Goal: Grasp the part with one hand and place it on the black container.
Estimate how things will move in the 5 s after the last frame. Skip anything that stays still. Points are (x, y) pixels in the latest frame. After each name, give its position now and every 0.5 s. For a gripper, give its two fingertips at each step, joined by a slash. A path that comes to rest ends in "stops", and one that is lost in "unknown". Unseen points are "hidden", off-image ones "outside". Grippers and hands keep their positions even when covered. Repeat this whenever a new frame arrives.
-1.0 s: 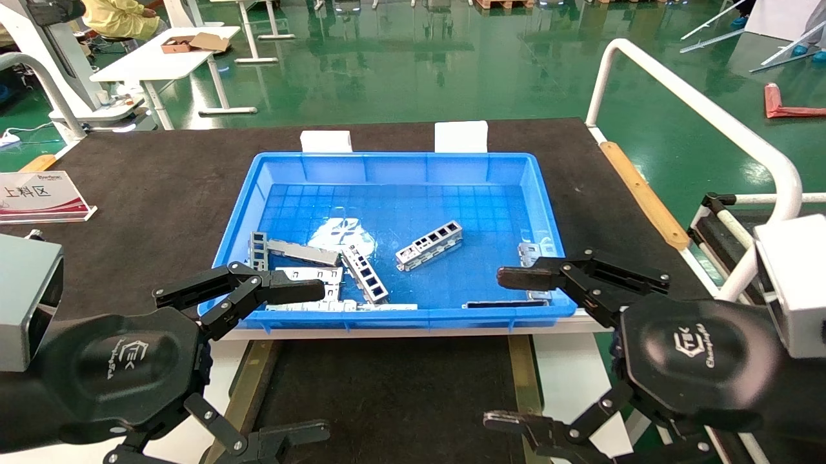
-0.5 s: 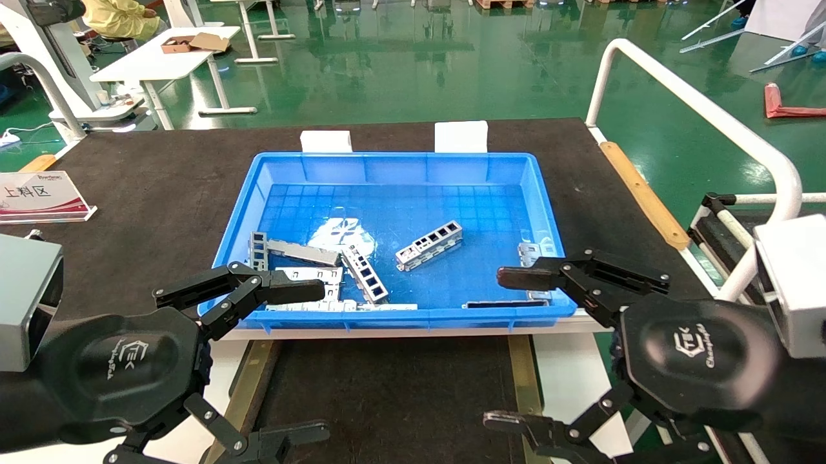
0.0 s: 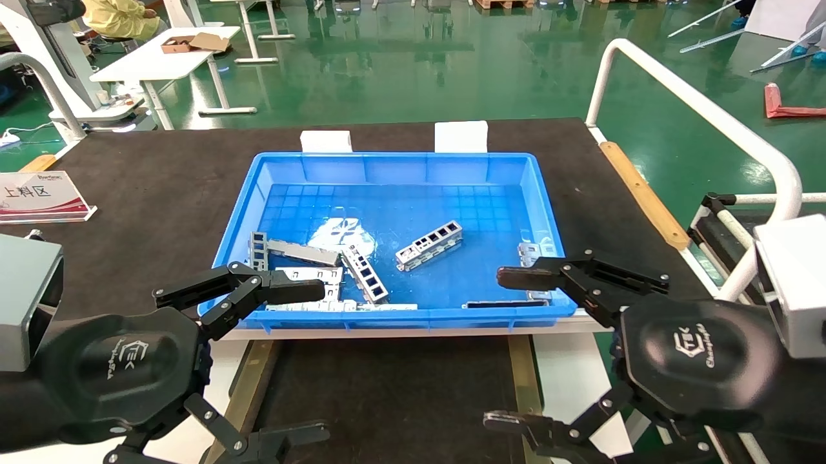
gray metal slotted part: (429, 246) (429, 246) (429, 246) (429, 246) (429, 246) (429, 246) (429, 246) (429, 246) (429, 246) (429, 241) (431, 208)
robot's left gripper: (276, 416)/(283, 296) (276, 415)/(283, 296) (289, 390)/(291, 280) (356, 332)/(344, 250) (411, 273)/(391, 218) (434, 242)/(408, 201) (429, 246)/(400, 212) (432, 256)/(403, 224) (422, 260)/(400, 237) (416, 261)/(405, 250) (415, 224)/(408, 218)
robot's right gripper: (503, 401)/(509, 290) (503, 401)/(509, 290) (503, 400)/(509, 290) (503, 400)/(509, 290) (503, 400)/(509, 290) (503, 400)/(509, 290) (503, 400)/(509, 290) (502, 399)/(508, 291) (494, 384)/(500, 300) (485, 358)/(489, 319) (484, 343)/(485, 333)

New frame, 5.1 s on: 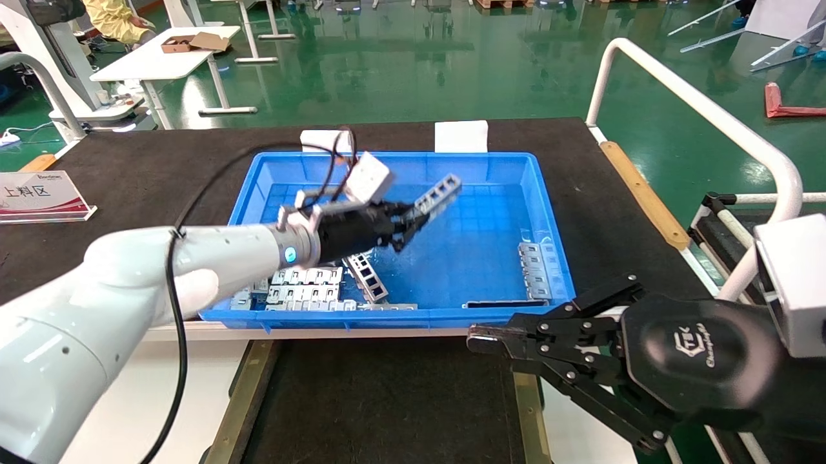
gray metal slotted part: (431, 204) (451, 221) (458, 258) (418, 370) (400, 441) (396, 417) (396, 397) (396, 386) (397, 389) stops
robot's left gripper: (415, 217)/(408, 211) (430, 193)/(424, 185) (416, 263)/(413, 251) (376, 376)/(374, 362) (367, 458)/(363, 447) (378, 431)/(371, 426) (385, 403)/(377, 403) (388, 400)/(381, 401) (390, 405)/(382, 407) (394, 405)/(379, 407) (389, 427)/(361, 413)
robot's right gripper: (484, 342)/(485, 334) (484, 340)/(484, 335) (484, 340)/(484, 335) (484, 340)/(484, 335) (484, 340)/(484, 335) (484, 340)/(484, 335) (484, 340)/(484, 335) (484, 340)/(484, 335) (484, 341)/(485, 334) (484, 353)/(487, 324) (491, 379)/(497, 304)

